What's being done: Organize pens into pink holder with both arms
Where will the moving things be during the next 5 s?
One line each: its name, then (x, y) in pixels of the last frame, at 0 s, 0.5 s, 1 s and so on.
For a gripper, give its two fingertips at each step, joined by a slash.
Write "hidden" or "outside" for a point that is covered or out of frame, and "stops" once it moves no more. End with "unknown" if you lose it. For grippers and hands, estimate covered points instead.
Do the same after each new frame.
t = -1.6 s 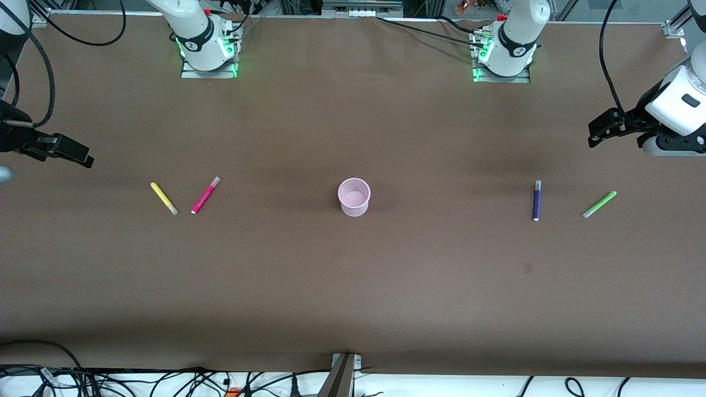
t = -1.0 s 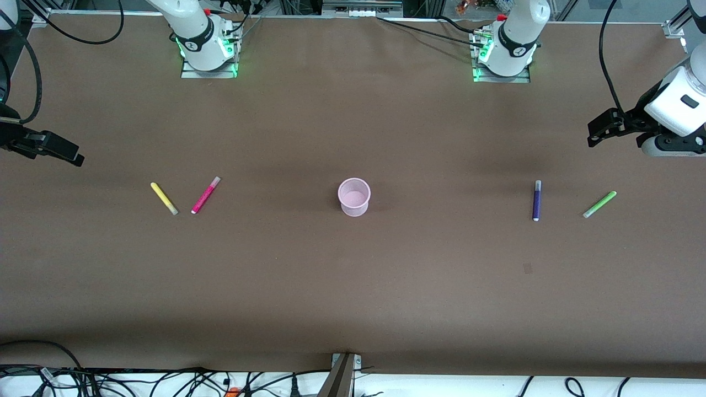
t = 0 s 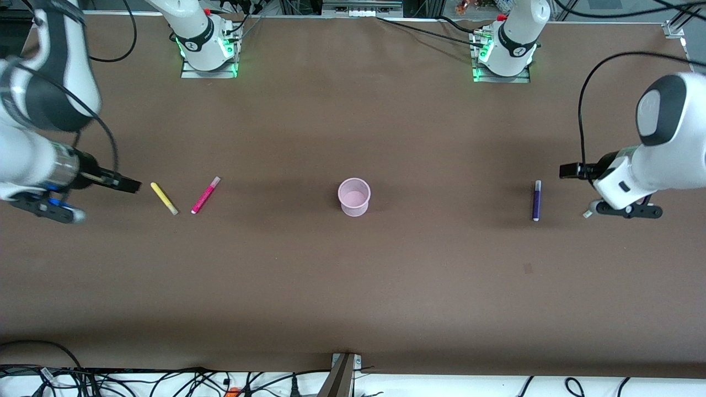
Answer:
pink pen: (205, 195) (205, 195) (205, 195) (205, 195) (205, 195) (203, 194) (215, 189) (239, 183) (273, 188) (310, 197) (330, 205)
purple pen: (537, 201) (537, 201) (537, 201) (537, 201) (537, 201) (537, 201) (542, 201) (551, 203) (552, 205) (549, 207) (544, 204)
robot's left gripper: (562, 172)/(599, 175) (546, 194)/(579, 198) (537, 198)/(567, 203) (525, 203)/(553, 209) (528, 207)/(544, 211) (531, 210)/(536, 211) (532, 211)/(537, 212) (543, 213)/(549, 215) (547, 213)/(553, 215) (543, 213)/(548, 217) (537, 209)/(540, 214)
robot's right gripper: (101, 173)/(135, 185) (138, 181)/(168, 192) (159, 184)/(186, 196) (176, 193)/(201, 204) (183, 199)/(203, 208) (193, 204)/(197, 206) (194, 201)/(198, 203) (223, 191)/(226, 195) (258, 193)/(262, 197) (293, 204)/(296, 209) (316, 208)/(318, 212)

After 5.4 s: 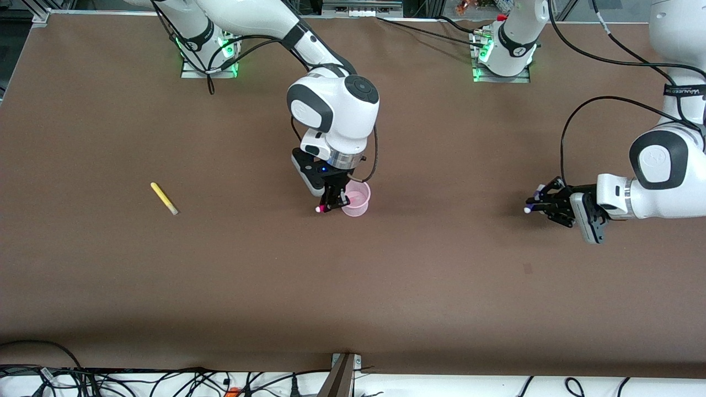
pink pen: (336, 204) (341, 202) (344, 200) (347, 198) stops
purple pen: (535, 198) (516, 194) (513, 194) (510, 192) (501, 192) (466, 191) (409, 197) (364, 191) (351, 186) stops
robot's left gripper: (528, 202)/(530, 208) (511, 194)/(511, 200) (508, 192)/(507, 198) (506, 189)/(505, 196) (502, 190)/(501, 197) (464, 188)/(462, 195) (404, 196)/(404, 203) (347, 189)/(347, 195) stops
robot's right gripper: (323, 206)/(326, 211) (329, 203)/(332, 207) (332, 200)/(335, 204) (326, 198)/(335, 211) (289, 190)/(309, 215) (178, 174)/(213, 193) (96, 163)/(137, 169) (102, 170)/(140, 173) (100, 169)/(138, 172) (96, 172)/(135, 175) (90, 176)/(129, 179)

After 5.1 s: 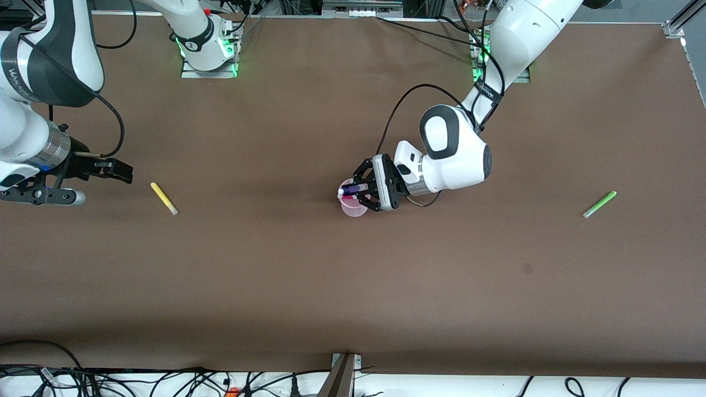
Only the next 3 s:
robot's left gripper: (344, 188)/(345, 194) (342, 179)/(347, 203) (348, 173)/(358, 208) (368, 170)/(378, 206) (424, 164)/(437, 196) (501, 162)/(529, 188) (582, 156)/(628, 168)
robot's right gripper: (90, 177)/(129, 180) (84, 177)/(123, 181) (87, 178)/(124, 180) (88, 177)/(125, 179) (75, 177)/(113, 179) (65, 174)/(103, 177) (70, 166)/(108, 169)

